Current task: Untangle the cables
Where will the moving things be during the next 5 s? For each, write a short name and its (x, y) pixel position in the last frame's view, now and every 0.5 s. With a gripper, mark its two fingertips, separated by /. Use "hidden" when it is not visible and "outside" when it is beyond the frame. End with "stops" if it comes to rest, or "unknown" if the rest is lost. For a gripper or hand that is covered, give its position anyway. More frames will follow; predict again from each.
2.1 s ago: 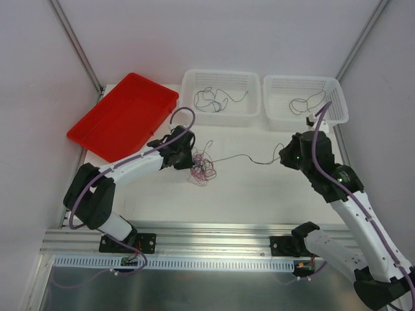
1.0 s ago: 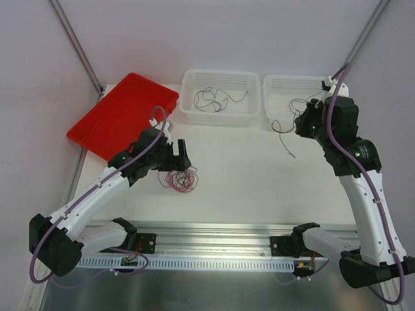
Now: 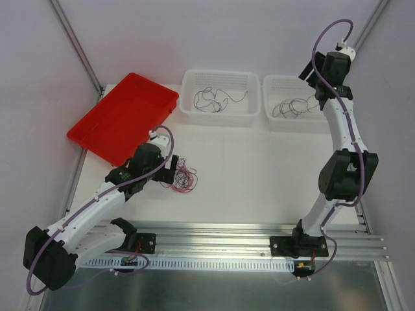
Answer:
thin dark purple cable: (179, 179) (179, 179) (179, 179) (186, 181) (197, 185) (196, 185) (196, 184) (194, 176) (183, 163) (178, 159) (175, 158)
thin dark purple cable: (183, 178) (183, 178) (183, 178) (191, 182) (205, 188) (205, 189) (205, 189) (208, 184) (230, 177) (242, 176) (249, 177)
coiled red cable: (182, 181) (182, 181) (182, 181) (191, 184) (205, 190) (205, 191) (204, 191) (210, 187) (243, 178) (257, 177) (263, 179)
thin brown cable: (185, 178) (185, 178) (185, 178) (193, 182) (207, 189) (206, 189) (205, 189) (211, 186) (241, 178) (255, 177) (261, 178)
robot's left gripper: (151, 165)/(173, 172) (153, 167)/(175, 174) (157, 172)/(178, 174) (176, 181)/(179, 181) (190, 188)/(200, 188) (171, 178)/(188, 176) (179, 185)/(184, 185) (179, 173)/(180, 173) (154, 149)/(155, 149) (131, 150)/(131, 150) (119, 154)/(120, 154)
robot's right gripper: (306, 72)/(322, 81) (275, 99)/(294, 106) (237, 161)/(255, 161) (217, 179)/(233, 179) (215, 181)/(227, 182) (206, 188)/(221, 187) (201, 189)/(216, 186) (220, 190)/(220, 190) (258, 177)/(258, 177) (282, 175)/(282, 175) (279, 173)/(280, 174)

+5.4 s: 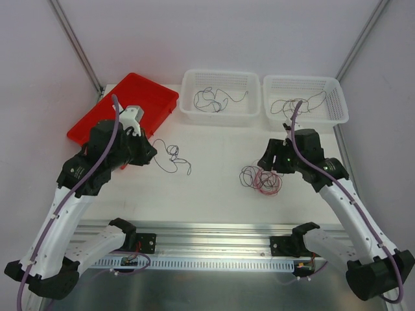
thin dark purple cable: (172, 157) (187, 165) (199, 167) (203, 169) (205, 167) (208, 163) (210, 162) (214, 161) (215, 166) (208, 180) (188, 184)
robot's left gripper: (156, 150)/(156, 150) (178, 154)/(179, 154) (191, 160)/(191, 160) (193, 161)/(193, 162) (193, 161)/(194, 161) (180, 160)/(197, 163) (197, 165)/(211, 167) (199, 161)/(199, 161) (183, 150)/(183, 150) (198, 165)/(199, 165) (179, 169)/(179, 169)
robot's right gripper: (259, 163)/(273, 164) (224, 165)/(235, 160) (202, 165)/(210, 159) (199, 167)/(206, 161) (200, 166)/(200, 166) (212, 154)/(212, 154) (217, 158)/(217, 158) (226, 157)/(226, 157) (245, 151)/(245, 151) (249, 169)/(254, 168) (256, 172)/(256, 172)

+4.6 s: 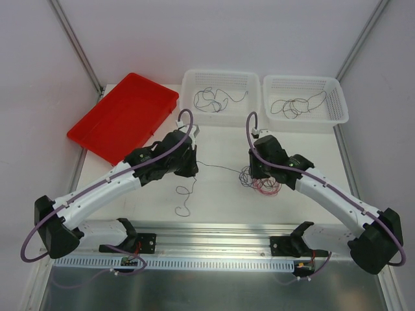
thin dark purple cable: (206, 183) (182, 185) (167, 185) (169, 184) (169, 187) (169, 187) (169, 187) (171, 185) (179, 182) (192, 185) (201, 194)
robot's left gripper: (197, 169)/(198, 169) (166, 171)/(167, 171) (155, 163)/(156, 163) (161, 166)/(161, 166) (161, 170)/(162, 170) (161, 170)/(162, 170) (162, 171)/(163, 171) (163, 172)/(163, 172) (163, 168)/(164, 167) (185, 180)/(185, 180) (190, 184)/(190, 184)
robot's right gripper: (250, 171)/(253, 171) (262, 169)/(262, 169) (271, 161)/(273, 161) (213, 178)/(219, 176) (186, 186)/(191, 185) (184, 191)/(188, 190) (182, 188)/(185, 187) (184, 186)/(184, 186) (206, 164)/(206, 164) (228, 179)/(229, 179) (239, 186)/(247, 186)

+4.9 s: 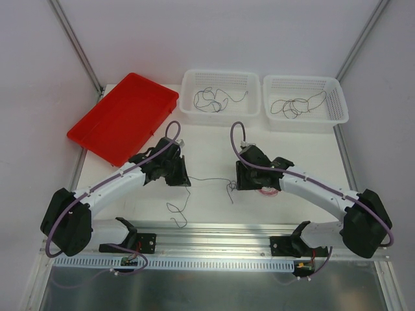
thin dark purple cable: (201, 194) (201, 195) (200, 195) (197, 185) (191, 168) (184, 154) (181, 125) (196, 87) (200, 76) (208, 90) (206, 96)
robot's left gripper: (190, 184)/(190, 184) (189, 185)/(190, 185) (189, 185)/(190, 185) (174, 178)/(175, 178) (146, 157)/(147, 157) (163, 123)/(164, 122) (174, 78)/(174, 78) (189, 35)/(190, 35) (200, 34)/(200, 33) (201, 64)/(206, 62) (196, 82)/(214, 78)
robot's right gripper: (238, 187)/(246, 186) (239, 184)/(245, 182) (233, 189)/(238, 186) (242, 179)/(242, 179) (259, 160)/(259, 160) (238, 175)/(246, 175) (245, 174)/(264, 170) (253, 178)/(272, 173) (251, 180)/(271, 176) (250, 183)/(269, 179) (256, 178)/(278, 177)

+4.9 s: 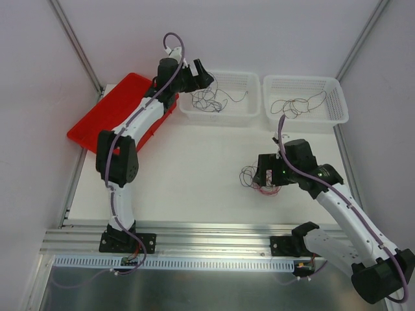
thin dark purple cable: (255, 178) (255, 178) (251, 178) (245, 179) (247, 179) (246, 181) (244, 185) (242, 188) (241, 188) (248, 160) (278, 134)
coiled red cable: (267, 181) (267, 181) (259, 184) (248, 187) (248, 187) (246, 190) (241, 196) (238, 200) (237, 201) (217, 192) (196, 183)
thin brown cable: (267, 179) (267, 179) (260, 182) (250, 186) (250, 186) (249, 188) (245, 193) (242, 197) (241, 198) (223, 185) (202, 175)
robot's left gripper: (196, 82)/(213, 78) (189, 132)/(208, 133) (178, 176)/(196, 173) (193, 180)/(211, 178) (228, 184)/(244, 186) (235, 192)/(240, 192) (229, 195)/(229, 195) (226, 198)/(227, 199) (225, 199)/(226, 199) (205, 193)/(205, 193) (179, 183)/(180, 183)
robot's right gripper: (254, 179)/(275, 177) (259, 180)/(278, 183) (233, 190)/(248, 190) (242, 176)/(252, 175) (265, 172)/(275, 175) (261, 177)/(271, 179) (256, 170)/(265, 172) (248, 171)/(254, 173) (248, 173)/(248, 173) (275, 134)/(275, 134) (298, 118)/(298, 118)

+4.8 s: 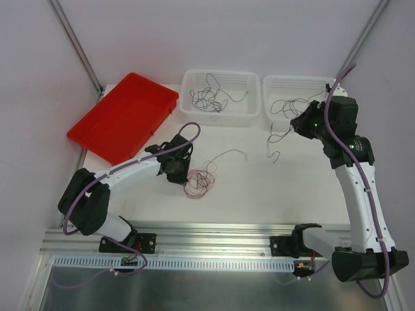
thin dark purple cable: (279, 139) (276, 127) (266, 124) (260, 78) (235, 100) stops
coiled red cable: (199, 183) (191, 183) (189, 183) (189, 183) (189, 183) (189, 183) (189, 183) (193, 183) (202, 186) (209, 190) (209, 190)
thin brown cable: (208, 174) (193, 177) (190, 176) (190, 176) (190, 176) (190, 176) (190, 176) (194, 177) (201, 181) (208, 185) (208, 185)
robot's left gripper: (186, 184)/(186, 184) (177, 183)/(180, 183) (168, 154)/(191, 157) (145, 163)/(168, 168) (146, 161)/(169, 166) (154, 163)/(176, 169) (166, 172)/(184, 176) (175, 183)/(187, 183) (195, 189)/(196, 189) stops
robot's right gripper: (293, 122)/(293, 122) (297, 111)/(297, 111) (281, 106)/(281, 106) (275, 63)/(275, 63) (249, 64)/(259, 71) (241, 89)/(254, 93) (220, 152)/(233, 152) (220, 176)/(232, 173) (217, 177)/(227, 174) (210, 181)/(215, 179) (209, 183)/(211, 182)

